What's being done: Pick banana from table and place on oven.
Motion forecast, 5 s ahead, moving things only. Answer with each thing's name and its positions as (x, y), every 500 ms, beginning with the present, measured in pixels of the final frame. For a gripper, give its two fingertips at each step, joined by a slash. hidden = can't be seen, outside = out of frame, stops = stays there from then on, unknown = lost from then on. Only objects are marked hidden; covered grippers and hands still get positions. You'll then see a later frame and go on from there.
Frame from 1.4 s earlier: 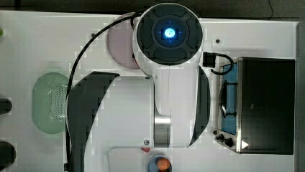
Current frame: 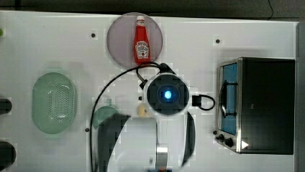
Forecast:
peeled yellow banana: (147, 105) hidden hidden hidden hidden hidden (165, 95) (190, 103) (234, 108) (272, 105) (274, 103)
gripper: (168, 112)/(151, 92) (166, 110)/(151, 94) (158, 115)/(144, 102) (150, 113)/(139, 103) (150, 108)/(145, 104) (153, 106)/(146, 99) (161, 112)/(151, 102) (192, 117)/(184, 107) (241, 123)/(234, 115) (290, 126)/(281, 120) (300, 118)/(283, 110)

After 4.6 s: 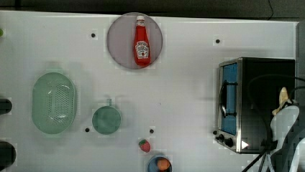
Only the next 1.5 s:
peeled yellow banana: (282, 105) (270, 103) (256, 113) (255, 114)
gripper: (297, 122)/(286, 116) (303, 118)/(281, 107) (291, 117)/(265, 105) (272, 120)/(241, 99)

